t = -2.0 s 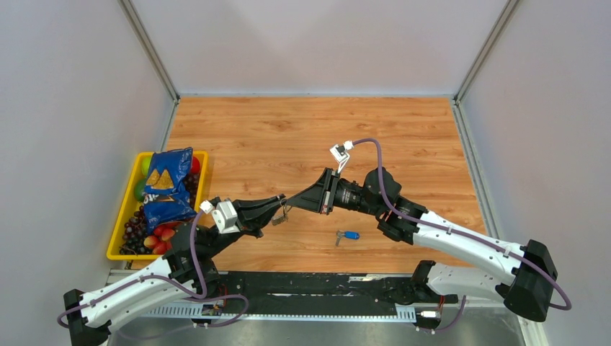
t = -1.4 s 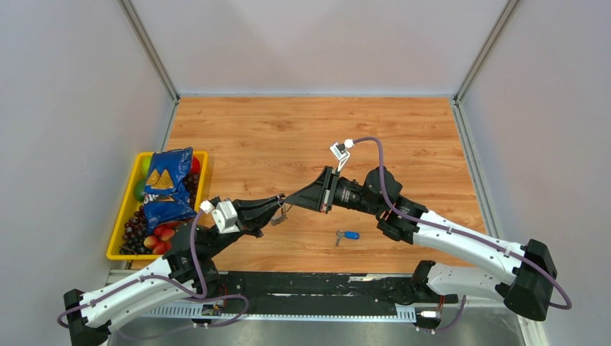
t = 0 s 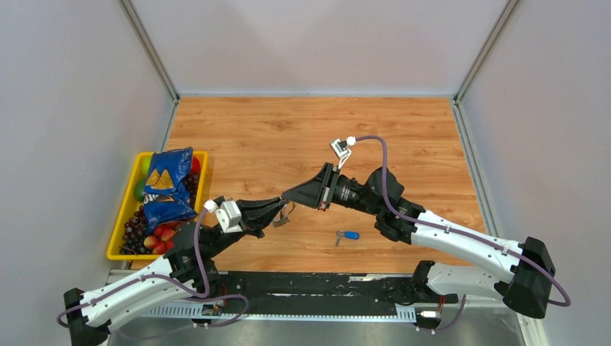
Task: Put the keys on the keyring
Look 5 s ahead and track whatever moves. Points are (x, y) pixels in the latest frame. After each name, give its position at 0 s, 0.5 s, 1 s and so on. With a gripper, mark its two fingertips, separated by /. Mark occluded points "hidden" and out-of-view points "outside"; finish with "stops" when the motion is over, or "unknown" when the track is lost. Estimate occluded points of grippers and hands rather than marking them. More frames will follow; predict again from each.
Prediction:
black-headed key: (284, 199) (283, 199) (283, 199) (283, 199) (283, 199) (283, 199) (282, 199) (281, 206) (280, 212) (282, 207) (294, 212)
robot's right gripper: (282, 193)/(282, 193) (286, 194)/(287, 194) (293, 201)/(296, 200) (285, 209)/(289, 209) (281, 210)/(284, 210) (279, 209)/(282, 209) (280, 208)/(281, 208) (282, 204)/(282, 204) (282, 201)/(282, 201) (282, 194)/(282, 194) (292, 198)/(292, 198)

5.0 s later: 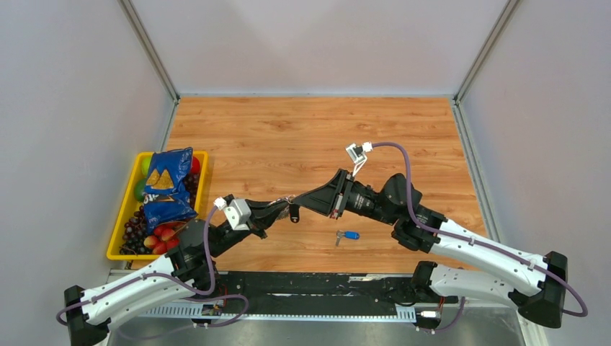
metal keyring with silver clips: (284, 207) (284, 207) (282, 205) (280, 199) (294, 198) (308, 225) (315, 234) (320, 239) (320, 239) (319, 234) (315, 220)
black-headed key: (295, 212) (300, 218) (301, 216) (296, 210) (290, 209) (304, 237) (313, 248) (317, 253) (319, 253) (319, 248) (315, 235)
robot's left gripper: (290, 200)/(290, 200) (287, 197)/(287, 197) (289, 199)/(289, 199) (287, 194)/(287, 194) (295, 194)/(295, 194) (309, 229)/(309, 229) (318, 241)/(318, 241) (323, 245)/(323, 245) (324, 246)/(324, 246) (324, 244)/(324, 244) (306, 218)/(310, 222)
robot's right gripper: (294, 199)/(294, 199) (302, 213)/(302, 213) (311, 217)/(311, 217) (319, 221)/(322, 220) (315, 214)/(322, 209) (322, 225)/(329, 221) (329, 236)/(337, 232) (330, 238)/(338, 234) (328, 238)/(334, 236) (325, 237)/(325, 237) (324, 221)/(324, 221)

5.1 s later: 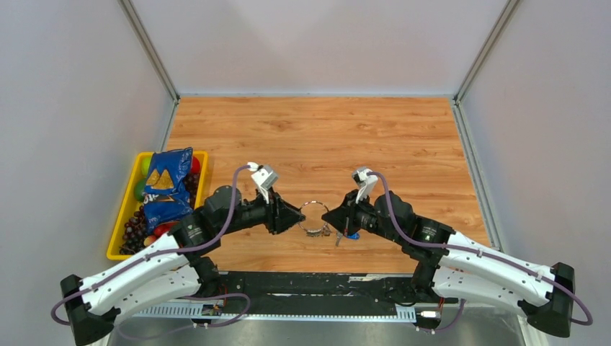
metal keyring with silver clips: (314, 218) (331, 182) hidden (326, 191) (326, 198) (327, 205) (327, 205) hidden (326, 206) stops
black-headed key: (315, 233) hidden hidden hidden (318, 215) (319, 218) hidden (319, 218) stops
robot's left gripper: (301, 211)/(305, 216) (276, 197)/(282, 202) (272, 200)/(278, 205) (268, 203)/(274, 207) (267, 202)/(273, 207) (267, 203)/(273, 207) (264, 201)/(271, 205) (271, 203)/(278, 207) (298, 208)/(301, 209) (319, 212)/(319, 212) (317, 204)/(317, 204)
robot's right gripper: (324, 215)/(324, 215) (342, 185)/(342, 185) (363, 174)/(363, 174) (322, 199)/(322, 199) (321, 205)/(321, 205) (306, 214)/(319, 209) (289, 225)/(308, 214) (314, 218)/(333, 208) (342, 209)/(342, 209) (350, 213)/(350, 213) (351, 219)/(351, 219)

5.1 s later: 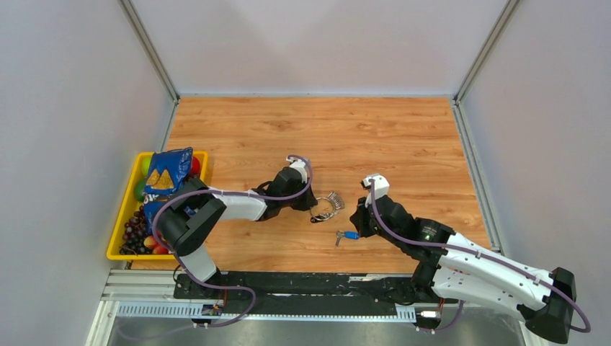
metal keyring with silver clips: (326, 205) (319, 195) (316, 186) (315, 187) (313, 186) (312, 186) (310, 186) (307, 185) (307, 191) (309, 208) (299, 227)
black-headed key: (319, 218) (319, 210) (311, 201) (311, 201) (310, 201) (310, 201) (310, 200) (307, 198) (303, 200) (301, 210) (296, 227)
robot's left gripper: (317, 201)/(317, 201) (309, 183)/(309, 183) (311, 175)/(311, 175) (301, 175)/(305, 176) (288, 183)/(294, 185) (285, 184)/(293, 186) (285, 185)/(292, 187) (284, 186)/(292, 188) (284, 186)/(292, 188) (283, 189)/(291, 191) (279, 193)/(286, 195)
robot's right gripper: (351, 218)/(351, 218) (351, 211)/(355, 211) (336, 211)/(345, 210) (318, 206)/(326, 203) (315, 202)/(324, 199) (317, 201)/(326, 199) (317, 198)/(326, 195) (311, 195)/(320, 193) (313, 195)/(313, 195) (314, 230)/(314, 230) (313, 240)/(322, 236)

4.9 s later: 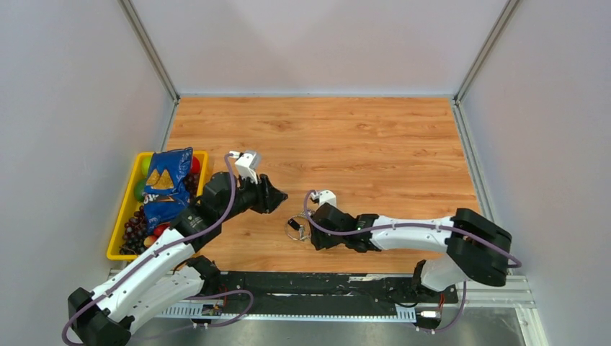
black-headed key: (296, 227) (296, 227) (296, 227) (296, 227) (296, 227) (296, 227) (296, 227) (296, 228) (296, 235) (293, 244) (294, 224)
robot's left gripper: (279, 192)/(287, 194) (278, 196)/(286, 199) (278, 196)/(286, 198) (277, 196)/(286, 198) (276, 196)/(285, 198) (276, 196)/(285, 198) (276, 197)/(285, 199) (277, 198)/(286, 200) (280, 201)/(289, 205) (285, 208)/(291, 215) (288, 211)/(293, 218)
robot's right gripper: (312, 241)/(321, 237) (316, 241)/(325, 237) (321, 248)/(327, 244) (314, 244)/(321, 240) (311, 240)/(318, 236) (312, 238)/(316, 236) (314, 240)/(317, 238) (316, 239)/(316, 239) (312, 238)/(312, 238) (314, 235)/(314, 235) (311, 218)/(311, 218)

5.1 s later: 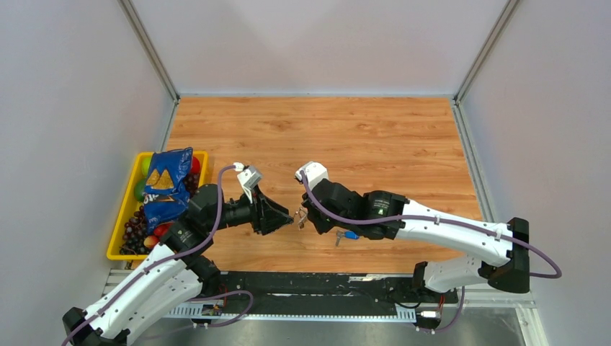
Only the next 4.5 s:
robot's left gripper: (288, 210)/(293, 218) (292, 210)/(298, 218) (292, 208)/(298, 216) (290, 207)/(297, 215) (299, 217)/(299, 217) (292, 216)/(292, 216) (290, 214)/(293, 221) (289, 206)/(294, 217) (292, 193)/(300, 208) (295, 191)/(302, 207)
robot's right gripper: (310, 216)/(310, 216) (307, 215)/(307, 215) (306, 216)/(306, 216) (307, 218)/(307, 218) (305, 214)/(305, 214) (312, 207)/(312, 207) (311, 207)/(311, 207) (306, 205)/(306, 205) (302, 205)/(302, 205) (297, 206)/(297, 206)

